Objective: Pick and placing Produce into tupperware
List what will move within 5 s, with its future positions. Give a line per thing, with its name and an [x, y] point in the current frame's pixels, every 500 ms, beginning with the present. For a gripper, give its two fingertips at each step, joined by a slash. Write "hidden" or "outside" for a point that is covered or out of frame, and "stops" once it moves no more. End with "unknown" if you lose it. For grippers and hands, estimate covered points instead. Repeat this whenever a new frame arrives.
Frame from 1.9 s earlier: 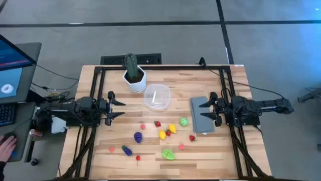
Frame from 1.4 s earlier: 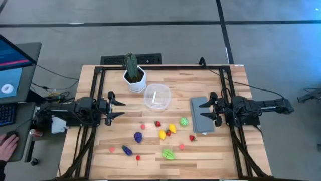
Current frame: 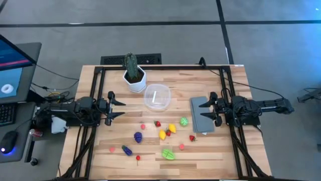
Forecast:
robot's left gripper: [126, 105]/[125, 112] [126, 105]/[125, 112] [126, 105]/[125, 112] [125, 97]/[124, 102] [125, 97]/[124, 99] [126, 104]/[126, 109] [126, 108]/[123, 111] [133, 117]/[132, 121] [129, 137]/[128, 140] [135, 128]/[133, 133] [116, 140]/[114, 146]
robot's right gripper: [200, 114]/[199, 106] [200, 114]/[199, 106] [200, 114]/[199, 106] [200, 111]/[199, 104] [206, 100]/[202, 98] [204, 98]/[202, 96] [202, 103]/[200, 100] [198, 104]/[197, 99] [190, 105]/[190, 98] stops

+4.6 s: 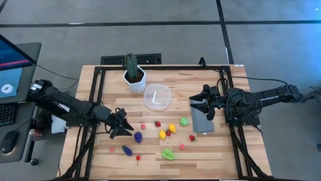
robot's left gripper: [134, 130]/[132, 135] [112, 140]/[111, 146] [111, 149]/[110, 156] [113, 149]/[113, 156] [114, 149]/[115, 156] [112, 143]/[113, 150] stops

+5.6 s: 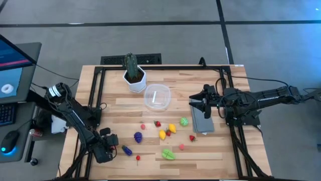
small pink toy fruit: [112, 148] [120, 139] [127, 131] [143, 111] [152, 103] [155, 100] [159, 98] [162, 102] stops
robot's left gripper: [114, 145]/[114, 149] [119, 143]/[120, 147] [130, 128]/[132, 131] [144, 108]/[146, 111] [153, 101]/[155, 104] [157, 98]/[159, 101] [160, 97]/[162, 100] [159, 96]/[162, 100] [160, 106]/[161, 111] [148, 104]/[149, 109] [139, 111]/[141, 116]
robot's right gripper: [189, 103]/[189, 97] [189, 103]/[189, 97] [189, 104]/[189, 97] [189, 104]/[189, 98] [189, 104]/[190, 97] [189, 103]/[190, 96] [189, 103]/[190, 96] [189, 103]/[190, 96] [194, 116]/[195, 109] [194, 121]/[194, 113] [188, 124]/[187, 114]

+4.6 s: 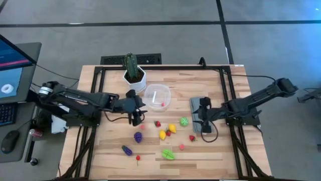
round green toy vegetable: [184, 122] [184, 122] [184, 122] [184, 122] [184, 122] [184, 122] [184, 122] [184, 123] [183, 123] [181, 123] [179, 116]
robot's left gripper: [146, 105]/[147, 111] [138, 111]/[140, 117] [134, 116]/[137, 121] stops
robot's right gripper: [193, 121]/[193, 113] [187, 124]/[185, 114] [187, 126]/[183, 116] [186, 127]/[183, 117] [185, 127]/[182, 117] [185, 128]/[183, 118] [185, 127]/[183, 118] [185, 127]/[183, 118] [185, 127]/[183, 119] [181, 127]/[180, 119] [179, 121]/[179, 113]

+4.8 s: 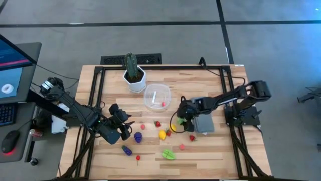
round green toy vegetable: [181, 120] [178, 109] [170, 102] [162, 94] [161, 92] [162, 91] [162, 91] [162, 90] [162, 92] [163, 93] [163, 95]
robot's right gripper: [180, 125]/[180, 117] [176, 115]/[177, 107] [168, 106]/[169, 98] [159, 99]/[161, 92] [159, 97]/[162, 90] [160, 96]/[163, 89] [159, 95]/[163, 89] [159, 94]/[163, 88] [159, 95]/[163, 88] [159, 96]/[163, 88] [162, 94]/[165, 86]

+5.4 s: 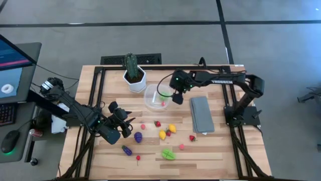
robot's left gripper: [132, 112]/[135, 117] [132, 112]/[135, 117] [132, 108]/[135, 113] [132, 103]/[135, 108] stops
robot's right gripper: [172, 98]/[174, 89] [178, 106]/[179, 97] [191, 113]/[193, 106] [198, 122]/[200, 114] [200, 130]/[202, 122] [197, 145]/[199, 136] [194, 146]/[196, 137] [194, 140]/[196, 131] [192, 141]/[194, 132] stops

